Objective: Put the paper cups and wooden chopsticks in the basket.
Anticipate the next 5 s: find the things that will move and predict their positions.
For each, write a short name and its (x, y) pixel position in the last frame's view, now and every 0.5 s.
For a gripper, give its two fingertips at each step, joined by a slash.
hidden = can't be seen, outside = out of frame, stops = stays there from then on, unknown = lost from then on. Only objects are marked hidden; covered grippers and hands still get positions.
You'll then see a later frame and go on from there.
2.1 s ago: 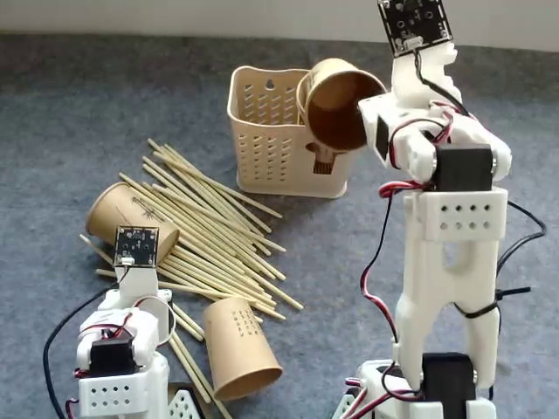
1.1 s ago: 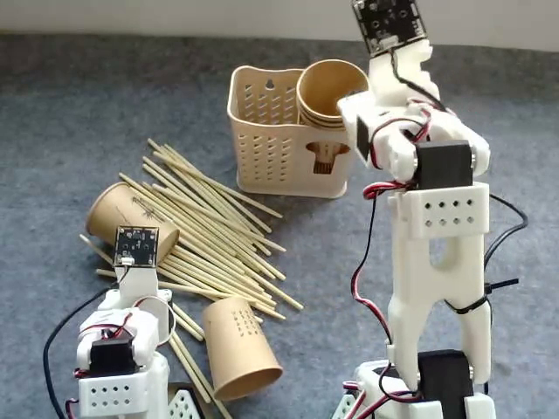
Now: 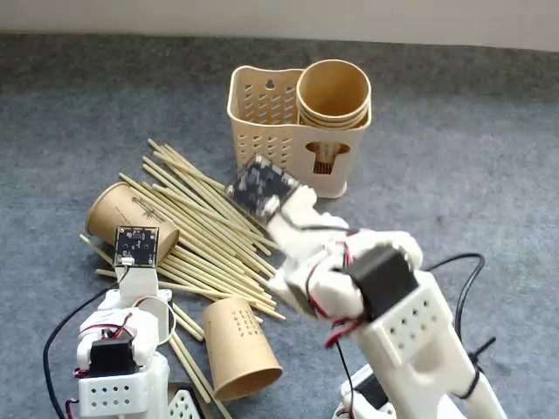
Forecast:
brown paper cup: (240, 349) (240, 349) (241, 349) (240, 348) (238, 347) (261, 322) (310, 293) (336, 288) (341, 291) (340, 294) (346, 270)
right gripper: (281, 262)/(301, 244) (261, 343)/(270, 319) (254, 370)/(260, 343) (254, 365)/(261, 342) (255, 356)/(261, 346) (289, 309)/(296, 302) (337, 284)/(345, 278) (361, 283)/(370, 279) (365, 287)/(375, 283) (365, 288)/(375, 284) (375, 271)/(384, 266)

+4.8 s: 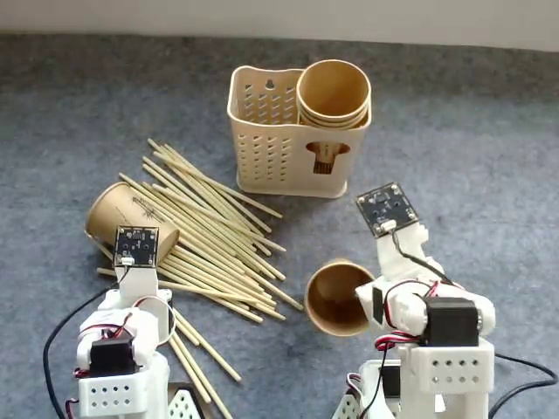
brown paper cup: (340, 297) (355, 230) (354, 125) (335, 99) (336, 87) (334, 87) (333, 91) (333, 95) stops
right gripper: (366, 288)/(375, 285) (390, 244)/(399, 238) (395, 143)/(406, 139) (365, 105)/(376, 100) (365, 88)/(375, 81) (356, 63)/(365, 52) (358, 74)/(370, 65) (360, 86)/(376, 77) (362, 98)/(381, 89) (364, 154)/(385, 148) (357, 207)/(374, 204)

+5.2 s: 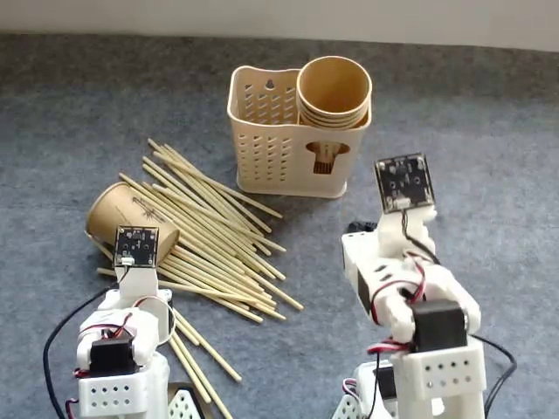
left gripper: (155, 295)/(147, 295) (155, 295)/(147, 295) (155, 295)/(147, 295) (155, 295)/(147, 295) (155, 295)/(147, 295) (155, 295)/(147, 295) (155, 295)/(147, 295) (148, 288)/(139, 288) (120, 262)/(109, 263) (116, 238)/(77, 237) (158, 240)/(82, 242)
right gripper: (353, 227)/(369, 225) (352, 241)/(364, 240) (350, 256)/(360, 256) (349, 272)/(359, 272) (345, 282)/(354, 281) (342, 291)/(351, 290) (342, 297)/(351, 296) stops

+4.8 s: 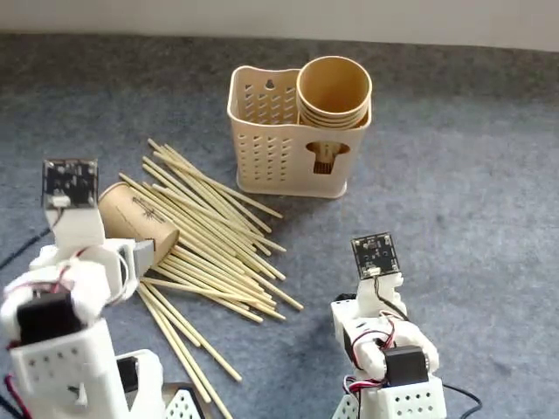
paper cup with bamboo print: (131, 223) (131, 223) (130, 221) (128, 214) (137, 186) (164, 131) (193, 97) (234, 178) (254, 219) (279, 251) (307, 287)
left gripper: (153, 246)/(74, 240) (165, 232)/(94, 245) (174, 222)/(109, 248) (172, 217)/(110, 243) (182, 194)/(117, 214) (219, 148)/(148, 166) (249, 126)/(171, 137) (271, 216)/(203, 209) (271, 243)/(205, 231) (267, 224)/(197, 218) (293, 266)/(227, 247)

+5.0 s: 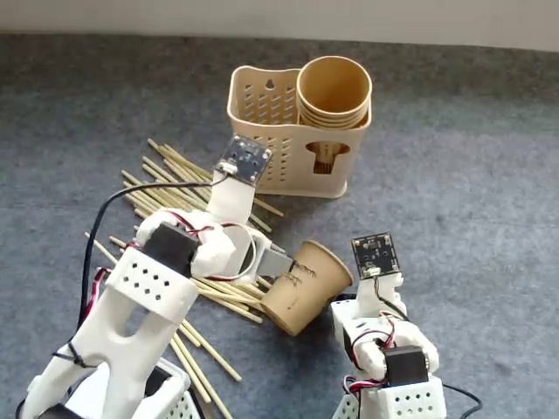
paper cup with bamboo print: (307, 287) (307, 287) (306, 281) (303, 275) (299, 270) (299, 270) (301, 277) (301, 277) (301, 281) (299, 301) (295, 311)
left gripper: (293, 266)/(227, 247) (295, 308)/(241, 275) (296, 324)/(254, 283) (287, 306)/(239, 275) (278, 281)/(217, 263) (277, 256)/(209, 245) (293, 239)/(220, 231) (315, 229)/(245, 223) (327, 228)/(267, 223) (307, 255)/(276, 247) (286, 266)/(272, 261)

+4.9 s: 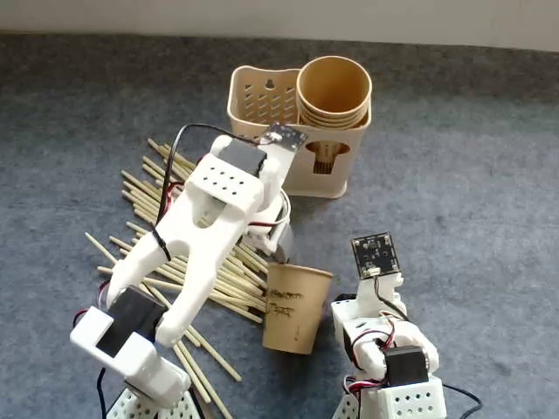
paper cup with bamboo print: (295, 307) (294, 328) (289, 328) (284, 328) (279, 328) (279, 328) (279, 324) (281, 317) (277, 320) stops
left gripper: (285, 261)/(271, 257) (289, 285)/(276, 279) (284, 283)/(271, 276) (278, 280)/(266, 274) (273, 278)/(260, 271) (269, 311)/(257, 287) (259, 319)/(252, 296) (251, 310)/(245, 293) (240, 302)/(232, 287) (225, 288)/(202, 274) (203, 267)/(158, 262)
right gripper: (342, 297)/(351, 296) (342, 297)/(351, 296) (342, 297)/(351, 296) (342, 297)/(351, 296) (342, 297)/(351, 296) (342, 297)/(351, 296) (342, 297)/(351, 296) (342, 297)/(351, 296) (342, 297)/(351, 296) (345, 288)/(356, 286) (351, 266)/(368, 263)

